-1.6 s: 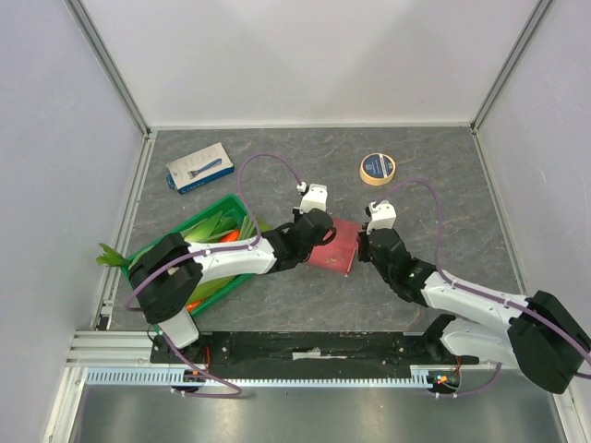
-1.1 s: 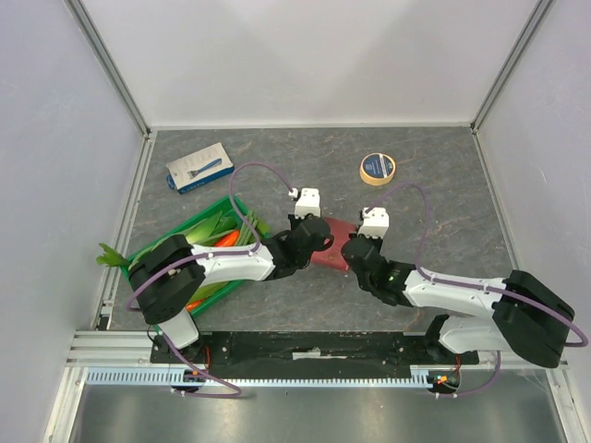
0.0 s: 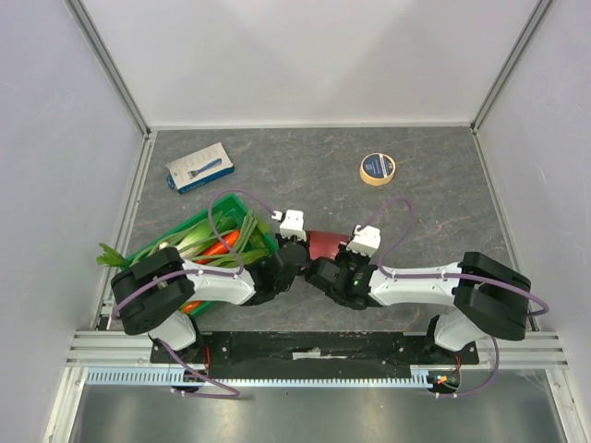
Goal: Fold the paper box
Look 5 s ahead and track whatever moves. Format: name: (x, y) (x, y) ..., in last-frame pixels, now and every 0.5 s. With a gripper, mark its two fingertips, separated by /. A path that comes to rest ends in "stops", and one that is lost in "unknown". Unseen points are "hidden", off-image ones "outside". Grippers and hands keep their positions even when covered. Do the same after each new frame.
pink paper box: (329, 247) (331, 252) (332, 256) (334, 259) (334, 259) (336, 259) (338, 262) (341, 264) stops
robot's left gripper: (309, 235)/(309, 235) (309, 241)/(309, 241) (313, 242)/(313, 242) (313, 252)/(313, 252) (311, 260)/(311, 260) (312, 261)/(312, 261) (314, 261)/(314, 261) (310, 264)/(319, 267) (309, 285)/(318, 292) (313, 260)/(316, 261) (330, 267)/(333, 267)
robot's right gripper: (351, 244)/(351, 244) (351, 249)/(351, 249) (354, 252)/(354, 252) (354, 262)/(355, 262) (344, 273)/(365, 273) (329, 279)/(350, 272) (319, 241)/(326, 241) (314, 256)/(316, 257) (315, 262)/(318, 263) (326, 250)/(331, 251) (349, 259)/(353, 259)

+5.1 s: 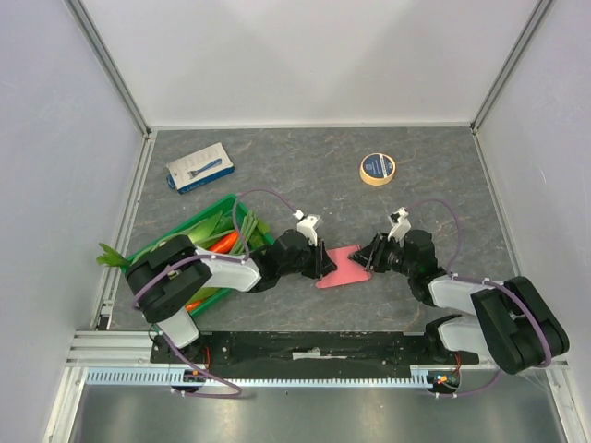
pink paper box: (343, 267) (342, 266) (342, 266) (342, 265) (342, 264) (341, 263) (336, 263) hidden hidden hidden (331, 262)
robot's left gripper: (333, 266)/(336, 266) (320, 259)/(333, 264) (300, 266)/(313, 270) (261, 247)/(276, 251) (255, 250)/(270, 255) (253, 250)/(268, 255) (253, 249)/(267, 255) (253, 249)/(268, 255) (262, 265)/(277, 269) (274, 281)/(286, 285) (281, 282)/(292, 286)
robot's right gripper: (349, 257)/(354, 257) (358, 254)/(373, 255) (352, 263)/(371, 260) (309, 275)/(322, 252) (342, 290)/(343, 272) (345, 283)/(344, 272) (343, 267)/(343, 267) (332, 264)/(332, 264) (341, 270)/(341, 270) (334, 263)/(334, 263) (335, 254)/(335, 252)

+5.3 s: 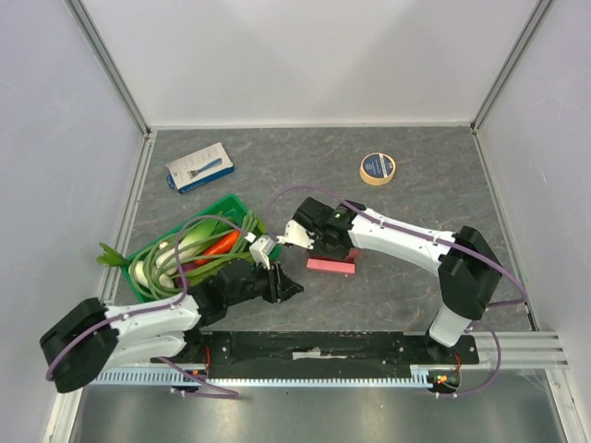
pink paper box: (332, 259) (339, 258) (339, 257) (338, 259) (336, 265) (334, 262) (333, 257) (337, 242) (339, 239) stops
robot's left gripper: (298, 286)/(303, 288) (315, 273)/(317, 273) (314, 275)/(316, 276) (322, 281)/(323, 281) (334, 271)/(334, 271) (332, 271)/(332, 271) (332, 267)/(332, 267) (335, 265)/(335, 265) (330, 256)/(333, 256) (339, 233)/(339, 233) (341, 228)/(341, 228)
robot's right gripper: (340, 254)/(340, 252) (348, 253)/(348, 251) (331, 242)/(331, 240) (331, 242)/(331, 242) (326, 249)/(326, 249) (320, 257)/(321, 255) (326, 248)/(334, 239) (335, 232)/(341, 231) (348, 212)/(354, 212) (343, 228)/(343, 228) (356, 223)/(362, 224)

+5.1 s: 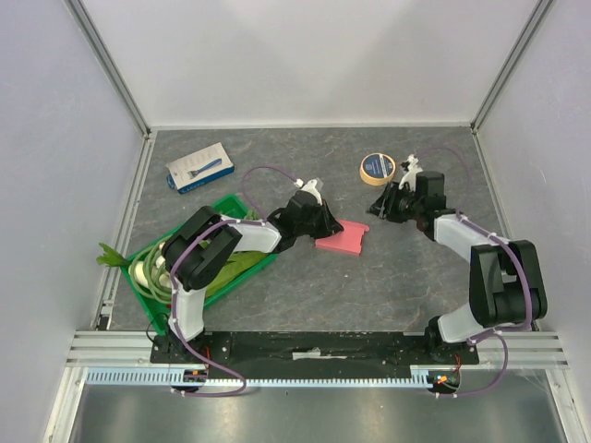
pink paper box: (342, 237) (341, 237) (340, 237) (340, 237) (339, 237) (342, 249) (342, 250) (342, 250) (342, 252) (339, 254) (331, 254)
robot's left gripper: (341, 228)/(341, 228) (340, 229)/(340, 229) (339, 230)/(339, 230) (336, 234)/(336, 234) (336, 252)/(337, 252) (324, 248)/(331, 250) (328, 220)/(342, 236) (339, 218)/(346, 233) (345, 246)/(348, 253) (344, 248)/(346, 253) (332, 252)/(334, 259)
robot's right gripper: (368, 211)/(375, 213) (368, 227)/(373, 229) (363, 228)/(363, 228) (365, 221)/(365, 221) (357, 218)/(357, 218) (359, 226)/(359, 226) (360, 226)/(360, 226) (359, 226)/(359, 226) (359, 226)/(359, 226) (361, 230)/(377, 224) (360, 228)/(378, 208)

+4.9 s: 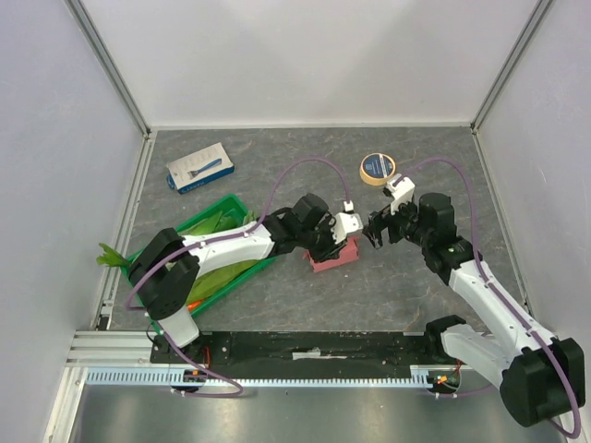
pink paper box: (332, 254) (326, 254) (329, 249) (325, 253) stops
robot's right gripper: (362, 228)/(384, 212) (347, 247)/(358, 223) (356, 215)/(376, 206) (353, 233)/(360, 228) (348, 244)/(355, 238) (347, 244)/(347, 244) stops

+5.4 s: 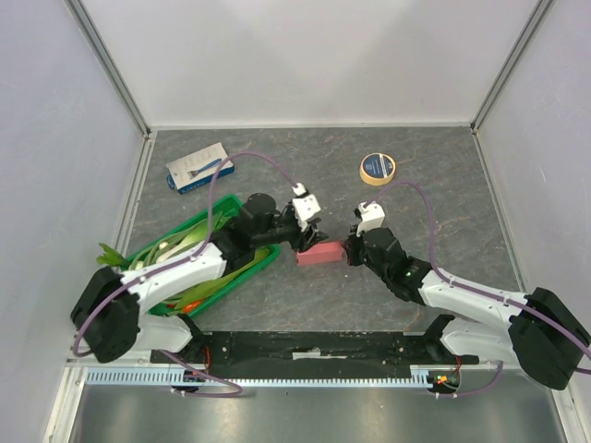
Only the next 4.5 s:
robot's left gripper: (322, 221)/(328, 235) (285, 230)/(295, 235) (287, 246)/(294, 251) (293, 251)/(294, 252) (295, 248)/(295, 248) (295, 247)/(295, 247) (295, 245)/(295, 245) (295, 245)/(295, 245) (295, 247)/(295, 247) (302, 246)/(302, 246)
robot's right gripper: (342, 244)/(342, 244) (340, 243)/(340, 243) (340, 245)/(340, 245) (340, 245)/(340, 245) (340, 244)/(340, 244) (339, 244)/(339, 244) (338, 243)/(338, 243) (338, 243)/(338, 243) (339, 246)/(339, 246) (330, 260)/(349, 255)

